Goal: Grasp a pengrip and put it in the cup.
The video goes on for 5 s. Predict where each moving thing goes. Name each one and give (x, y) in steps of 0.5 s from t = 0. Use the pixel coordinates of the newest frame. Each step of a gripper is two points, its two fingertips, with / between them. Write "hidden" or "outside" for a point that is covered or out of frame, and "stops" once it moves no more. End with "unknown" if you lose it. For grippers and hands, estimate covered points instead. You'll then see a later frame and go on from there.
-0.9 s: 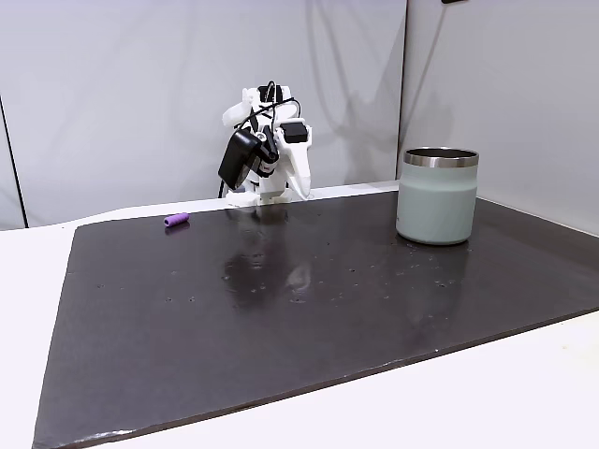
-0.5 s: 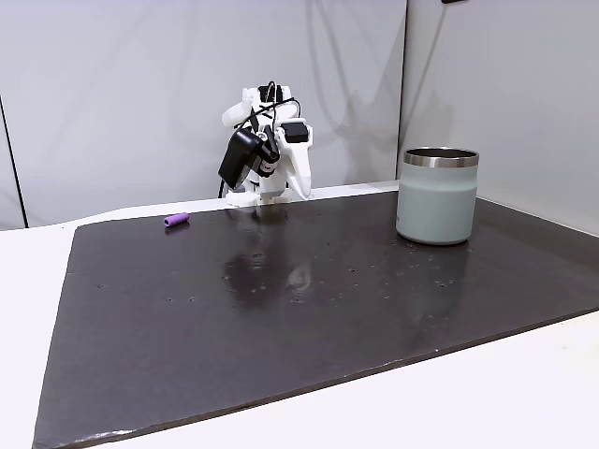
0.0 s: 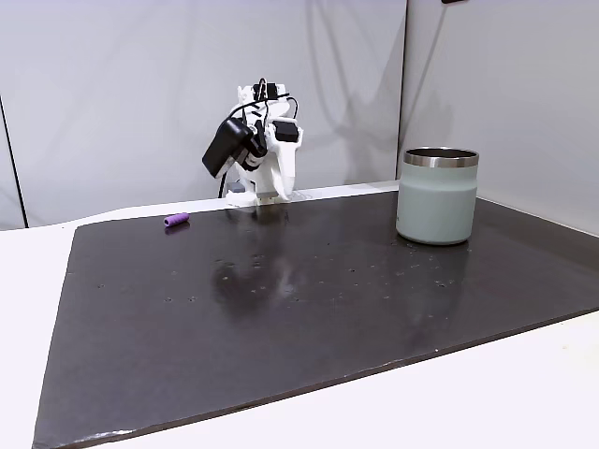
purple pen grip: (176, 220) (176, 220) (176, 220) (176, 220) (176, 220) (176, 220) (176, 220) (176, 221) (176, 216) (176, 208) (221, 171)
white robot gripper: (285, 199)/(289, 196) (256, 175)/(260, 172) (224, 191)/(227, 190) (197, 209)/(200, 210) (191, 210)/(194, 210) (187, 202)/(201, 204) (178, 207)/(197, 211) (169, 217)/(185, 223) (165, 217)/(177, 222) (167, 209)/(173, 212) (212, 169)/(217, 173)

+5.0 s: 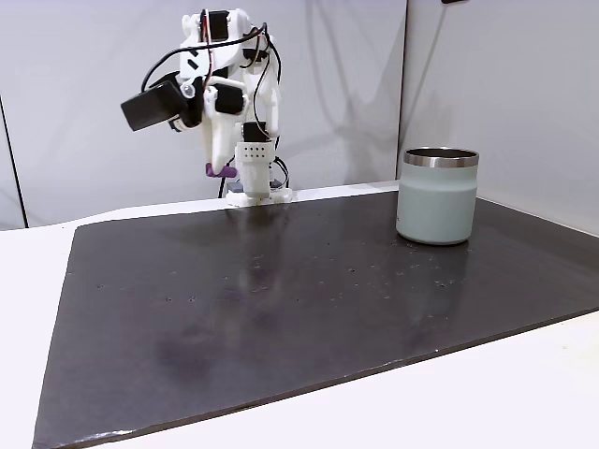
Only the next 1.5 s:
purple pen grip: (221, 171) (327, 134) (377, 127) (427, 119)
white robot gripper: (212, 169)/(217, 173) (315, 133)/(324, 134) (367, 128)/(377, 127) (419, 123)/(429, 119)

